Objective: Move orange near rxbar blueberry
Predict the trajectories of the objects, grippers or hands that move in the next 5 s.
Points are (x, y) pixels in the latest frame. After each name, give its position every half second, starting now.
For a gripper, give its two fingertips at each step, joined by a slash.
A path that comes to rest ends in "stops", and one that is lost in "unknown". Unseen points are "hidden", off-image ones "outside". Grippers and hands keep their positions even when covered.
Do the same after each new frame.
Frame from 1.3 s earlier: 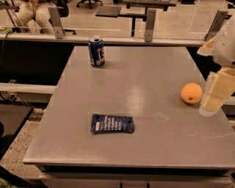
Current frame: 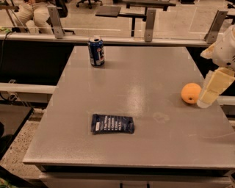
orange: (192, 93) (192, 93) (192, 93) (192, 93) (192, 93) (189, 91) (182, 85) (165, 84) (150, 87) (141, 91) (134, 97)
robot gripper: (202, 105)/(202, 55) (199, 106)/(201, 60) (198, 108)/(200, 66) (197, 111)/(199, 71) (194, 110)/(195, 76) (188, 102)/(186, 82) (180, 95)/(177, 79) (164, 93)/(161, 77) (149, 97)/(146, 80) (140, 102)/(136, 83) (135, 108)/(130, 88)

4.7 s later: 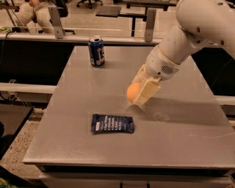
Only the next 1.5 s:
orange: (137, 93) (134, 99) (133, 102) (133, 103)
robot gripper: (137, 103)/(133, 84) (134, 109)/(129, 90) (133, 113)/(128, 92) (133, 114)/(128, 94)

